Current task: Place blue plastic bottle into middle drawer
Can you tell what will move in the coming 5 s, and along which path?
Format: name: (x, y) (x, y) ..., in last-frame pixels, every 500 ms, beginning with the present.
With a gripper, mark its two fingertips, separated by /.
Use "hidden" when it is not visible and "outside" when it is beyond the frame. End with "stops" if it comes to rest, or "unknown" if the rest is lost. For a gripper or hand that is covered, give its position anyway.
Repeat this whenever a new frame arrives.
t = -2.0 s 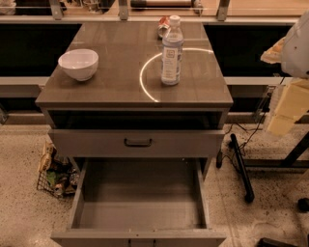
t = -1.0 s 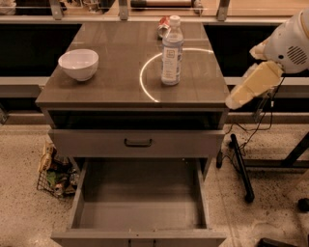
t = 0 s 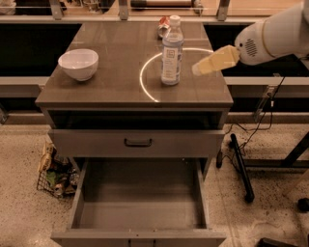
clear plastic bottle with blue label: (172, 52) (172, 52) (172, 52) (172, 52) (172, 52) (169, 51) (172, 47) (180, 55) (187, 71) (183, 82) (173, 102)
robot gripper with yellow fingers: (194, 70)/(215, 45) (190, 74)/(207, 48) (174, 74)/(190, 49) (161, 71)/(175, 47) (150, 66)/(164, 44) (153, 58)/(158, 47) (158, 54)/(162, 43) (164, 62)/(170, 51) (170, 77)/(176, 67) (165, 88)/(171, 77) (156, 108)/(162, 96)

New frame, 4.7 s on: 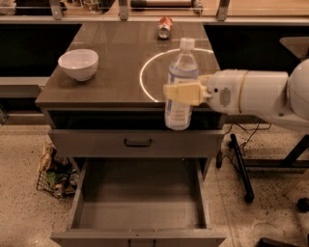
clear plastic bottle with blue label: (182, 86) (169, 111) (157, 136) (157, 144) (155, 167) (149, 180) (140, 186) (129, 184) (119, 185) (112, 189) (109, 195)
robot gripper with yellow fingers: (164, 91)/(170, 80) (153, 116)/(159, 104) (142, 142)/(147, 128) (143, 151)/(148, 136) (144, 177)/(150, 159) (139, 192)/(145, 172) (131, 197)/(136, 177) (120, 194)/(124, 176) (110, 196)/(114, 177) (103, 199)/(106, 181) (100, 206)/(104, 187)

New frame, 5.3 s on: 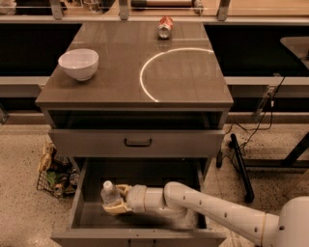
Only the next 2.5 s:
robot gripper with yellow fingers: (103, 208)/(106, 189) (104, 207)/(108, 188) (106, 206)/(110, 185) (115, 221)/(130, 175) (127, 216)/(143, 175) (137, 211)/(153, 176)

